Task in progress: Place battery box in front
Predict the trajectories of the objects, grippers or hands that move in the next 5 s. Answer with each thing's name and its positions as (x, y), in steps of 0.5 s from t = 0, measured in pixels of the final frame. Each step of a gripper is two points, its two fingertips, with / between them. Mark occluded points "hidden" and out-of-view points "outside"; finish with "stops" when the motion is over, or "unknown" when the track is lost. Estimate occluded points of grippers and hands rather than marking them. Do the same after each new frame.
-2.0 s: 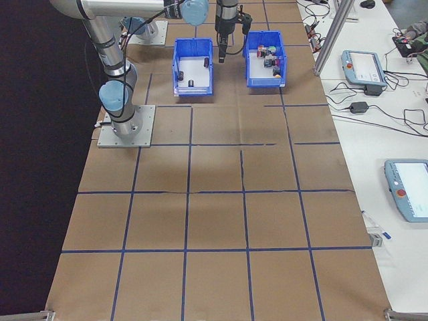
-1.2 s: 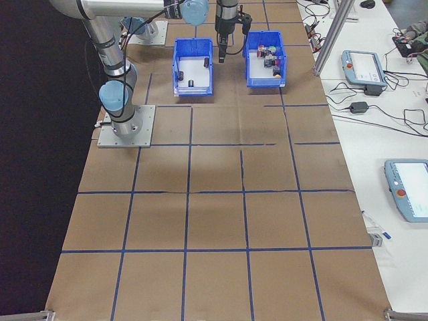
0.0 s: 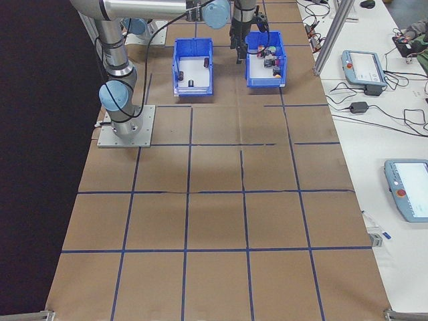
blue bin with black batteries: (193, 68) (193, 68) (193, 68) (193, 68) (193, 68) (193, 68) (193, 68) (193, 68) (194, 68) (198, 65) (207, 57)
blue bin with colored buttons: (265, 60) (265, 60) (265, 60) (265, 60) (265, 60) (265, 60) (265, 60) (266, 60) (272, 58) (282, 64) (286, 82)
robot's left gripper: outside/(221, 5) (201, 7)/(214, 12) (184, 22)/(199, 25) (172, 34)/(188, 36) (171, 44)/(187, 44) (171, 49)/(187, 50) (170, 54)/(185, 56) (175, 59)/(183, 60) (179, 61)/(179, 61) (182, 65)/(182, 65) (186, 54)/(186, 54)
robot's right gripper: (233, 50)/(238, 64) (239, 48)/(254, 59) (242, 43)/(261, 47) (246, 40)/(264, 41) (242, 39)/(259, 39) (239, 46)/(254, 46) (244, 53)/(251, 53) (250, 51)/(250, 51) (255, 47)/(256, 47) (265, 53)/(266, 53) (269, 70)/(269, 70)

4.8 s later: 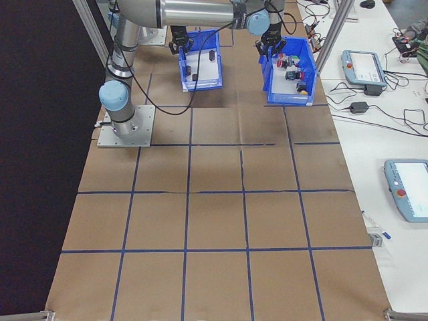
blue bin with black batteries: (201, 62) (214, 51) (227, 42) (246, 47) (266, 52) (273, 58) (272, 65) stops
blue bin with colored buttons: (289, 72) (283, 94) (276, 113) (265, 118) (255, 122) (245, 122) (236, 120) (225, 108) (214, 96) (211, 80) (209, 71)
robot's left gripper: (185, 59)/(185, 59) (193, 48)/(193, 48) (211, 38)/(211, 38) (233, 39)/(233, 39) (248, 49)/(249, 49) (252, 55)/(255, 55) (248, 59)/(260, 58) (250, 52)/(266, 51) (244, 31)/(260, 34) (229, 13)/(240, 21) (220, 0)/(223, 9)
robot's right gripper: (269, 62)/(269, 62) (267, 81)/(267, 81) (256, 99)/(256, 99) (246, 104)/(247, 104) (236, 109)/(237, 109) (225, 109)/(226, 109) (212, 105)/(213, 105) (199, 100)/(200, 100) (195, 83)/(196, 83) (193, 67)/(194, 67) (191, 62)/(192, 62)

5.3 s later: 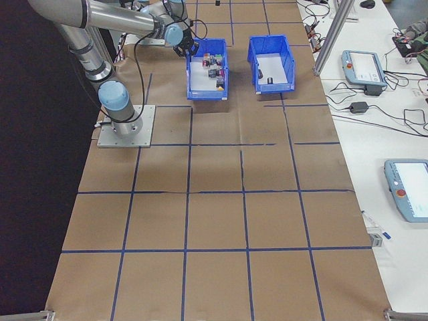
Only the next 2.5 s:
robot's right gripper: (185, 62)/(195, 61) (182, 61)/(198, 60) (185, 55)/(202, 54) (196, 55)/(212, 57) (212, 57)/(226, 64) (226, 56)/(231, 68)

